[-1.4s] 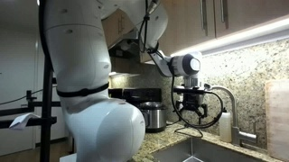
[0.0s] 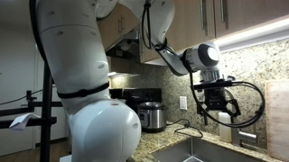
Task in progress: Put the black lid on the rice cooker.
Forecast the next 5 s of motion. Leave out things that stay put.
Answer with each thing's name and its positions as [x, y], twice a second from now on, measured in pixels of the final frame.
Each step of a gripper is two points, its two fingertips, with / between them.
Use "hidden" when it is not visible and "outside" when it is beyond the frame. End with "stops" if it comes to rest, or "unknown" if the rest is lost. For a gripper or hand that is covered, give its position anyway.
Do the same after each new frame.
gripper: [233, 127]/[208, 126] outside/[263, 129] outside outside outside outside outside outside stops

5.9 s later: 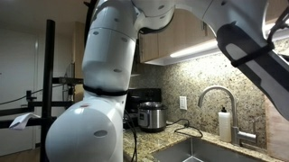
black cooker lid: hidden hidden [286, 138] [277, 143] [257, 143] [221, 135] [196, 129] [177, 124] [172, 116] [168, 109] [160, 102]
gripper: outside outside outside outside [270, 131]/[269, 134] [221, 121]/[221, 123] [195, 117]/[195, 118] [177, 113]/[177, 115] [166, 101]/[166, 103] [168, 100]/[168, 102] [158, 98]/[158, 100]

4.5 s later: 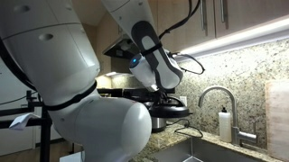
black cooker lid: [168, 109] [161, 102] [154, 96] [150, 98] [148, 100] [150, 101] stops
gripper: [168, 100]/[168, 101] [159, 99]/[159, 100] [152, 89]/[152, 90] [148, 93]/[148, 94] [142, 95]/[142, 96] [148, 94]/[149, 95] [154, 95]/[154, 96] [148, 96]/[149, 97] [148, 96]/[149, 97] [151, 96]/[151, 97] [151, 95]/[151, 97]

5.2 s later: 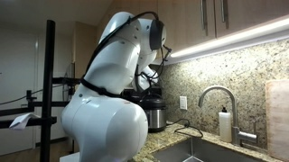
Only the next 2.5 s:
gripper: [150, 94]/[151, 97] [151, 89]/[151, 96] [144, 96]/[141, 102] [151, 85]/[146, 90] [162, 72]/[152, 73] [161, 73]/[151, 74]

